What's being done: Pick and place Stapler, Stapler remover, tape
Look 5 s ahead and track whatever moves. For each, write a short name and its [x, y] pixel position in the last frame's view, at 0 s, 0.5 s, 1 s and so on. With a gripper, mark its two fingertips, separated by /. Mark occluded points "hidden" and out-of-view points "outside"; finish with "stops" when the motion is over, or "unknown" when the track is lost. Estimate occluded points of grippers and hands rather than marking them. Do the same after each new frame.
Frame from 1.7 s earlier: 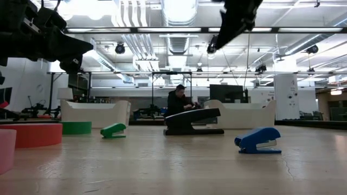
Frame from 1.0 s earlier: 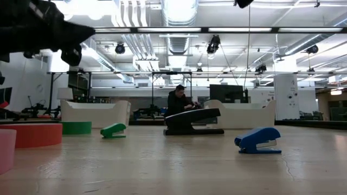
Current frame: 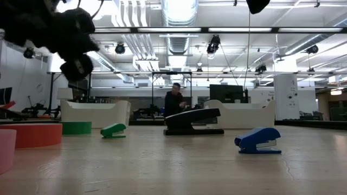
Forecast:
red tape roll: [29, 135] [29, 135] [29, 135] [47, 121] [97, 75] [157, 13] hidden hidden hidden hidden [243, 1]
robot's left gripper: [95, 44]/[94, 42] [66, 81]/[57, 71] [43, 128]/[28, 121] [44, 136]/[38, 135] [137, 53]/[136, 49] outside outside outside outside outside outside

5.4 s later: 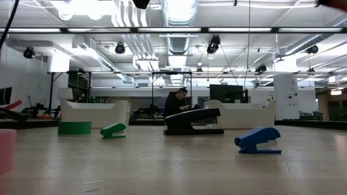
robot's left gripper: outside outside outside outside outside outside [123, 34]/[117, 14] [36, 95]/[2, 74] [19, 140]/outside outside [15, 124]/outside

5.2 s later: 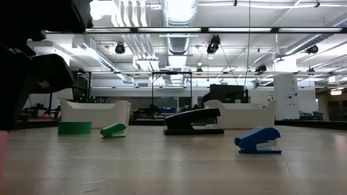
pink tape roll: [2, 153] [4, 151] [56, 106] [130, 42] hidden hidden hidden hidden hidden hidden hidden
robot's left gripper: [0, 114]/outside outside [61, 119]/[54, 118] outside outside outside outside outside outside outside outside

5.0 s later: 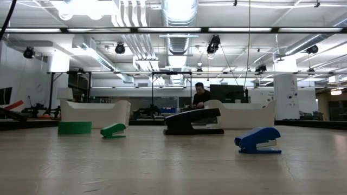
robot's left gripper: outside outside outside outside outside outside outside outside outside [128, 47]/[136, 47] [90, 105]/[97, 108]

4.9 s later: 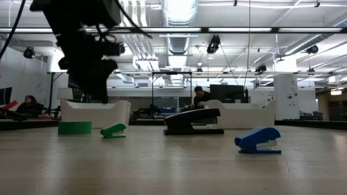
green tape roll: [75, 128] [75, 128] [72, 128] [78, 126] [110, 104] [150, 41] [173, 3] hidden hidden hidden hidden
robot's left gripper: [96, 96]/[104, 99] [86, 120]/[94, 121] [75, 125]/[85, 124] [79, 127]/[83, 127] [113, 111]/[114, 110] [168, 45]/[168, 42] outside outside outside stops

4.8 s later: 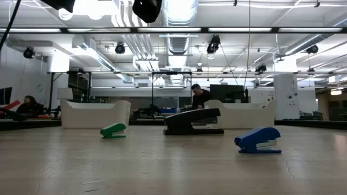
robot's left gripper: outside outside outside outside outside outside outside outside outside outside [155, 67]/[158, 61]

